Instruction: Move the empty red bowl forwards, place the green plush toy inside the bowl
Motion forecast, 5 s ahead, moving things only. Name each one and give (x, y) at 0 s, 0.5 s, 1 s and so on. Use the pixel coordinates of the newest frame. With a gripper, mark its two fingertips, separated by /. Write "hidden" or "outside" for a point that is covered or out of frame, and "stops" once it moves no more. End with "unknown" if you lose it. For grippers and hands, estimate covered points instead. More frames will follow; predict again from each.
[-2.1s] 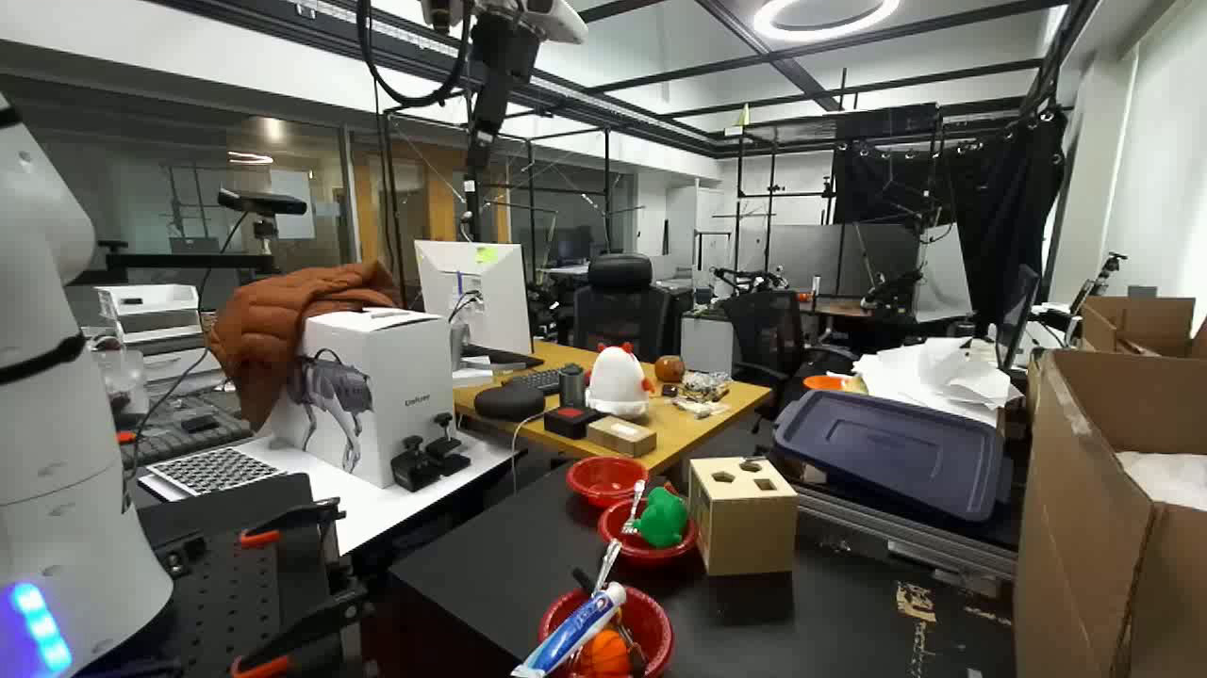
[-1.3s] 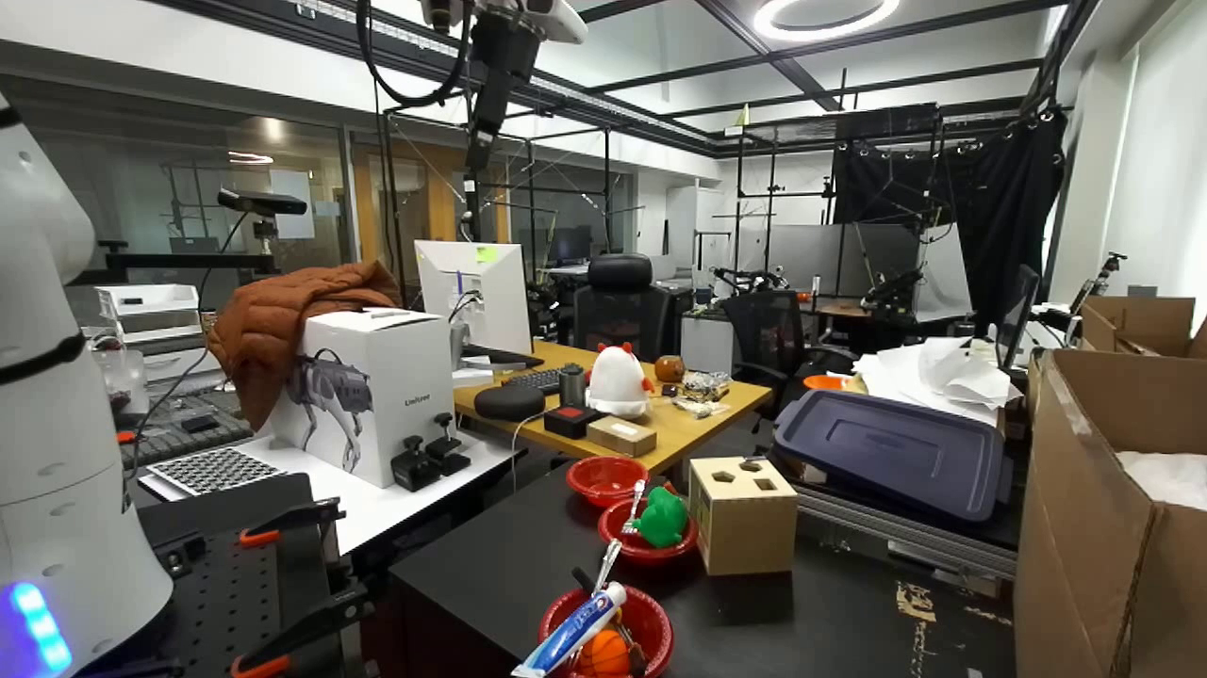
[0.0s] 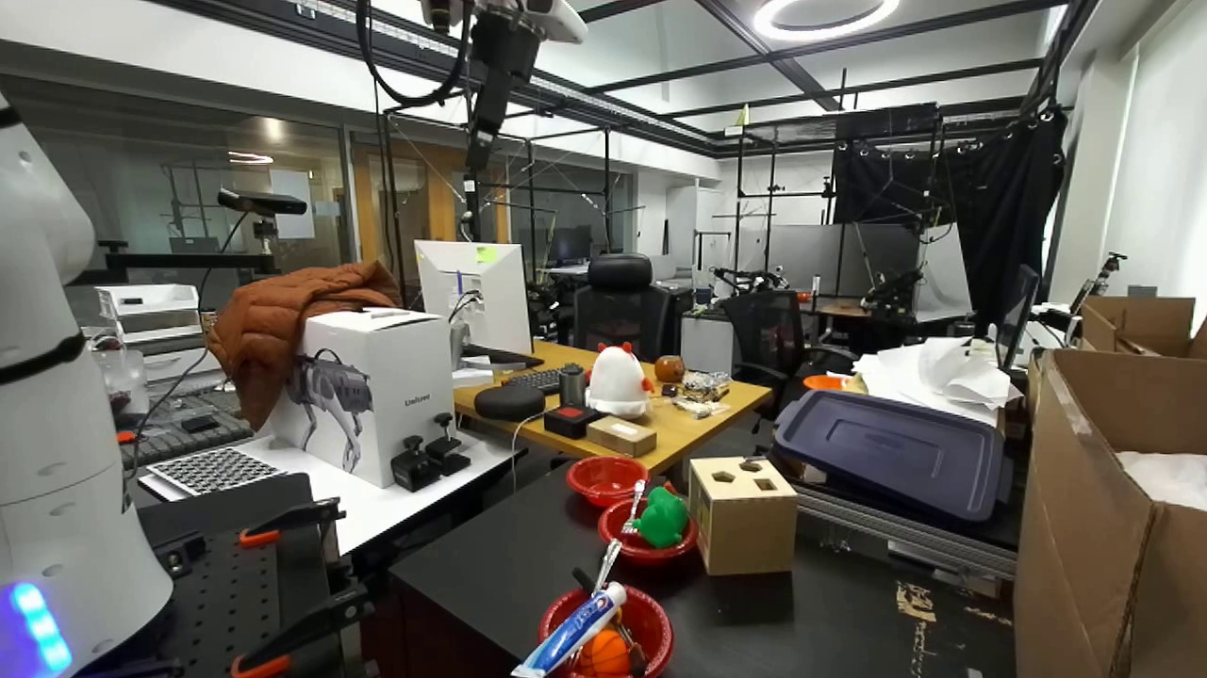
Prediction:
gripper: (480, 168)/(475, 168) (480, 170)/(475, 170) (525, 198)/(514, 195) (605, 241)/(588, 236) (638, 290)/(619, 281) (631, 356)/(608, 344) (621, 389)/(597, 375) (632, 421)/(608, 405) (624, 419)/(597, 403) (632, 423)/(605, 406) (635, 457)/(611, 436)

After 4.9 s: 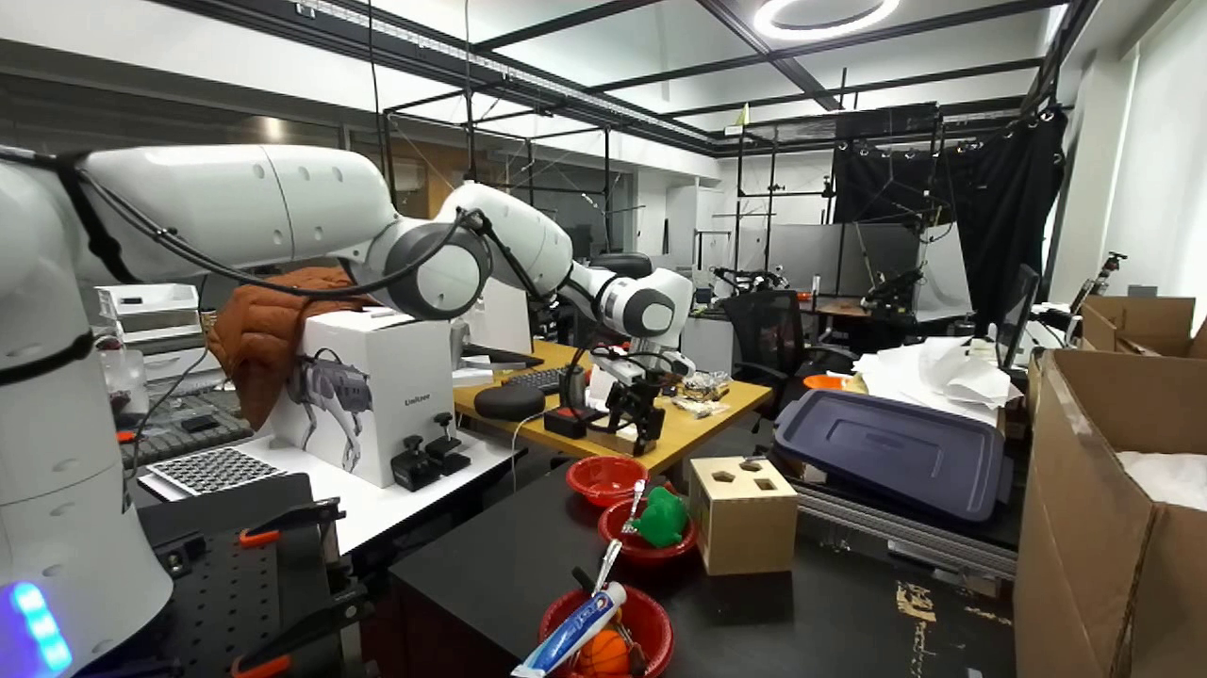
gripper: (637, 453)/(612, 433) (621, 456)/(602, 433) (607, 459)/(591, 435) (597, 479)/(581, 453) (609, 491)/(595, 464) (616, 499)/(606, 473) (605, 499)/(600, 474) (587, 498)/(590, 476) (587, 500)/(594, 479) (595, 510)/(602, 487) (597, 516)/(604, 494)

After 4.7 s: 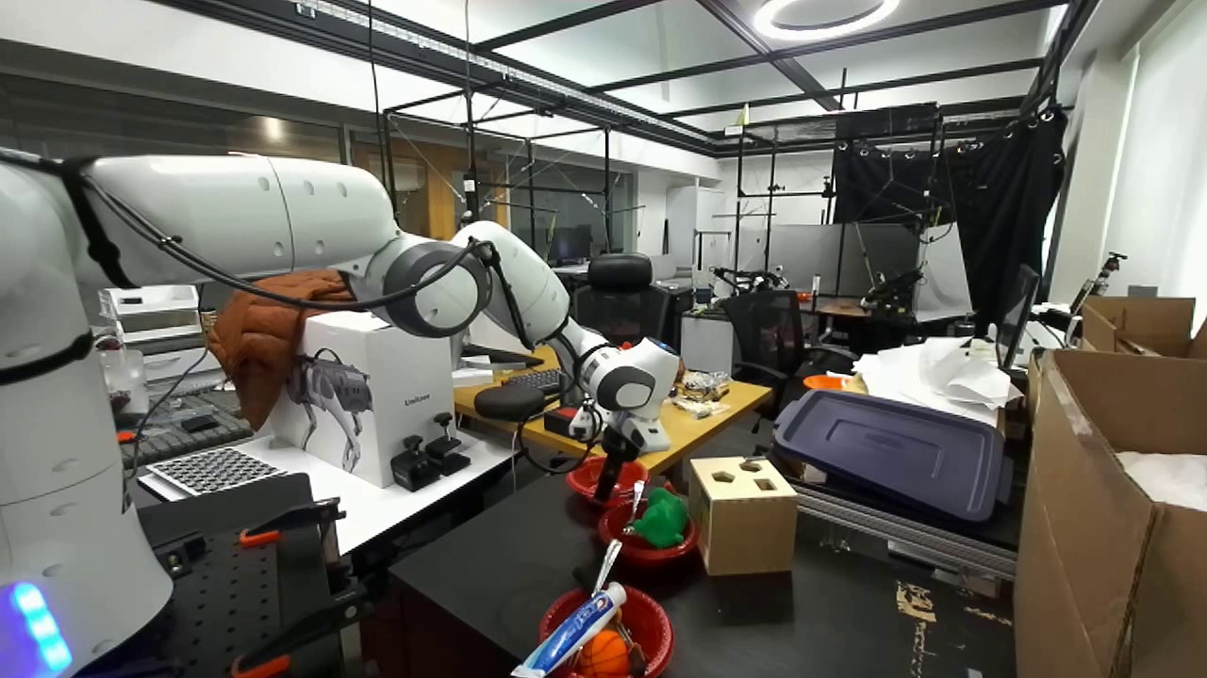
red plastic bowl: (605, 482) (607, 484) (599, 489) (578, 498) (570, 502) (570, 503) (568, 503) (568, 503) (564, 506) (558, 511) (556, 512)
gripper: (596, 511)/(603, 487) (596, 521)/(605, 499) (577, 527)/(587, 509) (554, 521)/(558, 509) (553, 521)/(551, 510) (557, 516)/(554, 503) (571, 522)/(570, 504) (561, 532)/(562, 514) (551, 537)/(549, 519) (540, 539)/(533, 520) (533, 539)/(522, 519)

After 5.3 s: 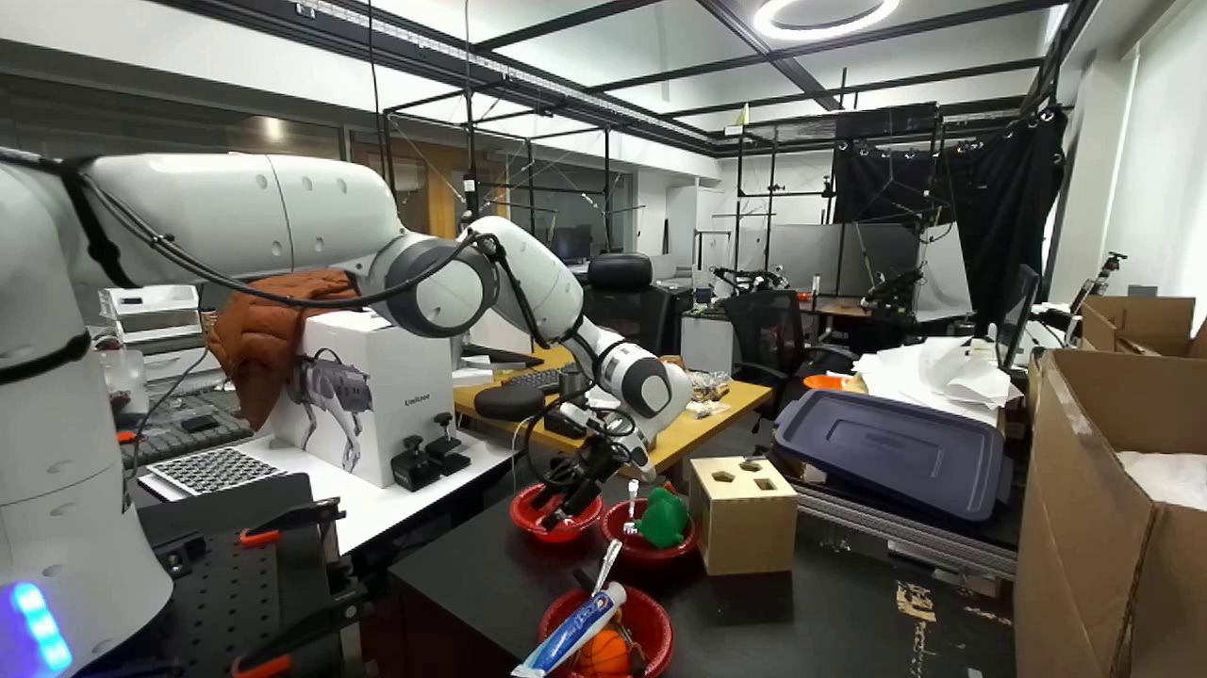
gripper: (545, 528)/(534, 508) (566, 505)/(555, 487) (600, 452)/(589, 436) (634, 420)/(621, 406) (649, 392)/(637, 379) (656, 412)/(633, 399) (673, 447)/(632, 435) (681, 459)/(633, 446) (697, 469)/(650, 456) (693, 478)/(647, 462) (691, 502)/(647, 481)

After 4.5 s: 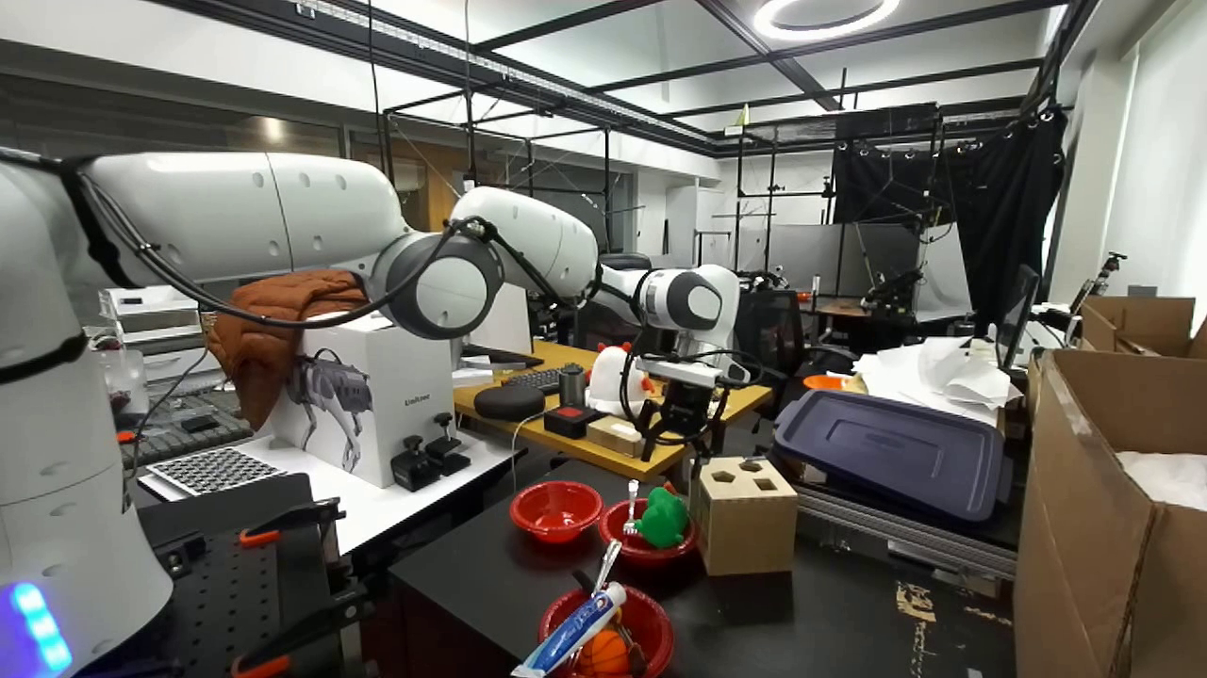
green plush toy: (660, 518) (660, 518) (660, 518) (660, 518) (656, 520) (659, 518) (654, 509) (650, 496) (651, 482) (643, 468) (615, 454)
gripper: (693, 478)/(648, 462) (691, 500)/(647, 480) (679, 511)/(636, 488) (671, 522)/(631, 498) (661, 524)/(643, 514) (655, 517)/(652, 515) (647, 505)/(644, 503) (640, 492)/(636, 490) (650, 480)/(647, 478) (637, 461)/(634, 459) (610, 445)/(607, 444)

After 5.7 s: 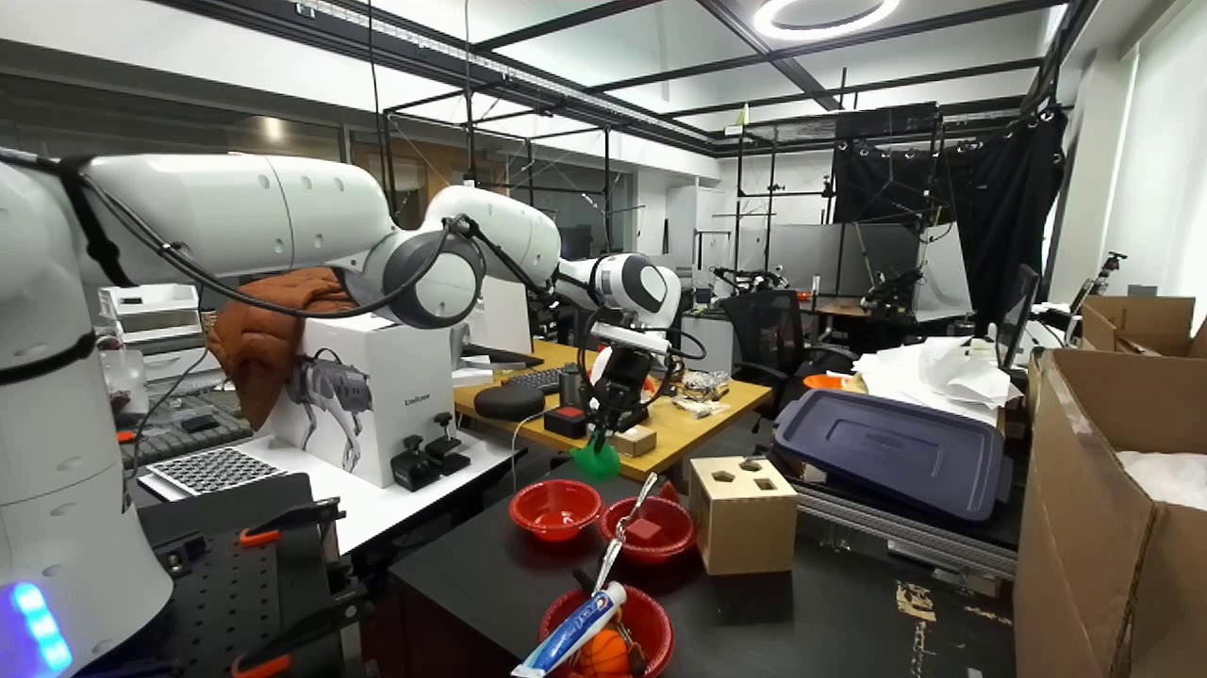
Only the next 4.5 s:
red plastic bowl: (556, 510) (556, 510) (555, 510) (548, 509) (537, 507) (533, 500) (531, 494) stops
green plush toy: (596, 458) (578, 471) (548, 489) (533, 503) stops
gripper: (596, 450)/(593, 449) (582, 460)/(579, 459) (550, 473)/(546, 472) (533, 503)/(529, 503) (549, 519)/(524, 514) (564, 510)/(518, 503) (552, 494)/(507, 486) (546, 466)/(501, 457) (534, 446)/(493, 432) (532, 440)/(498, 422)

